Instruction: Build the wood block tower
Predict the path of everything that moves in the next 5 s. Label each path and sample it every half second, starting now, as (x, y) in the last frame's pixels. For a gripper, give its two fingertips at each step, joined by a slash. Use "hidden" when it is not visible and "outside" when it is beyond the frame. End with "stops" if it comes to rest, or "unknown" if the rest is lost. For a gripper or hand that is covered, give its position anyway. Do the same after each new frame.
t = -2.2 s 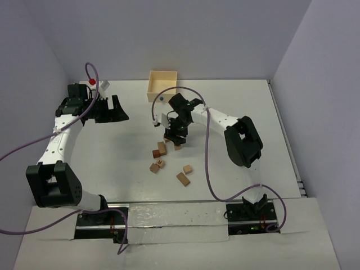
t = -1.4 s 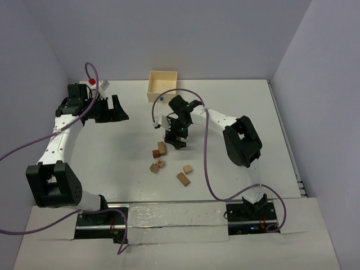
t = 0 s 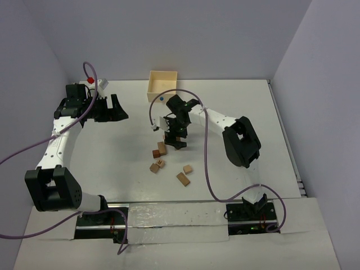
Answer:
robot's left gripper: (113, 117)/(128, 116) (114, 117)/(128, 117) (114, 117)/(128, 116) (114, 117)/(128, 116) (114, 117)/(128, 116) (112, 117)/(127, 116) (111, 115)/(126, 113) (111, 115)/(126, 113) (111, 115)/(126, 113) (116, 118)/(131, 119) (136, 147)/(137, 165)
robot's right gripper: (177, 149)/(176, 133) (177, 150)/(176, 135) (177, 149)/(176, 136) (177, 149)/(176, 136) (176, 150)/(176, 135) (162, 116)/(170, 98) (169, 128)/(180, 124) (169, 141)/(182, 139) (168, 143)/(183, 141) (163, 135)/(181, 131) (182, 126)/(197, 117)

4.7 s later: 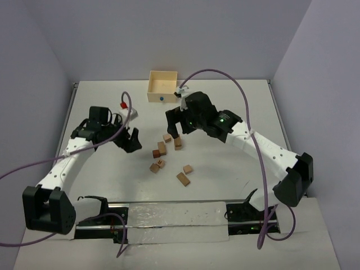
robot's left gripper: (131, 136)/(141, 146) (140, 150)/(138, 161) (148, 162)/(147, 166) (152, 165)/(152, 169) (153, 165)/(153, 169) (154, 165)/(154, 170) (150, 159)/(148, 176) (158, 149)/(150, 166) (165, 154)/(155, 170) (165, 157)/(156, 172) (164, 159)/(156, 173)
robot's right gripper: (168, 130)/(186, 122) (190, 123)/(206, 115) (192, 124)/(207, 116) (192, 124)/(208, 116) (192, 124)/(207, 116) stops

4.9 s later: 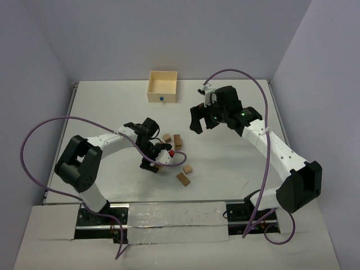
plain wooden cube: (158, 167) (158, 167) (159, 167) (164, 161) hidden hidden hidden hidden hidden hidden hidden
robot's left gripper: (164, 158)/(156, 172) (164, 159)/(156, 173) (163, 161)/(157, 171) (168, 152)/(164, 163) (175, 133)/(176, 144) (173, 129)/(177, 139) (174, 131)/(177, 142) (177, 131)/(179, 142) stops
robot's right gripper: (191, 127)/(206, 118) (191, 127)/(206, 118) (190, 128)/(205, 119) (192, 126)/(207, 118) (206, 112)/(222, 106) (210, 112)/(227, 106) stops

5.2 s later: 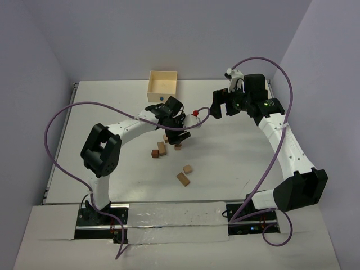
long wooden block: (162, 148) (162, 148) (162, 148) (162, 148) (162, 148) (162, 148) (162, 148) (162, 148) (162, 148) (162, 147) (165, 139)
robot's left gripper: (177, 133)/(179, 144) (177, 133)/(179, 144) (176, 130)/(179, 146) (164, 101)/(173, 119) (141, 131)/(150, 141) (148, 135)/(157, 145) (156, 140)/(162, 153) (158, 142)/(162, 155) (159, 142)/(162, 153) (159, 144)/(161, 154) (161, 129)/(163, 140)
robot's right gripper: (209, 112)/(225, 106) (209, 112)/(225, 106) (209, 112)/(225, 106) (208, 112)/(224, 106) (207, 132)/(219, 122) (205, 149)/(215, 138) (205, 149)/(215, 137) (205, 149)/(215, 137) (205, 149)/(215, 137) (204, 148)/(215, 137) (203, 144)/(213, 133)

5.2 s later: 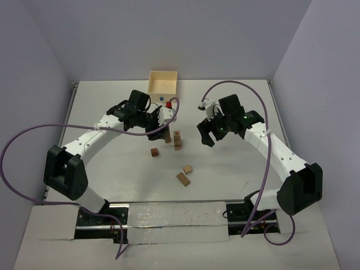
long wooden block: (167, 133) (173, 134) (175, 134) stops
robot's left gripper: (164, 126)/(166, 137) (171, 128)/(172, 139) (174, 130)/(175, 141) (174, 129)/(175, 139) (175, 127)/(176, 137) (175, 127)/(176, 137) (175, 127)/(176, 137) (175, 127)/(176, 138) (175, 128)/(176, 139) (175, 126)/(177, 142) (175, 126)/(176, 142)

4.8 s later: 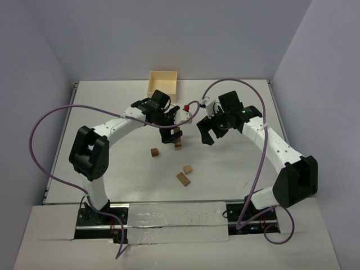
light wooden cube: hidden hidden (167, 138) (167, 138) (167, 138) (167, 138) (167, 138) (165, 133) (160, 125) (166, 123) (170, 127)
robot's left gripper: (175, 126)/(177, 142) (172, 119)/(173, 137) (145, 121)/(154, 133) (154, 126)/(160, 136) (161, 126)/(166, 137) (165, 129)/(169, 141) (164, 130)/(168, 140) (164, 134)/(166, 138) (157, 123)/(159, 128) (165, 120)/(166, 125) (170, 124)/(170, 128)

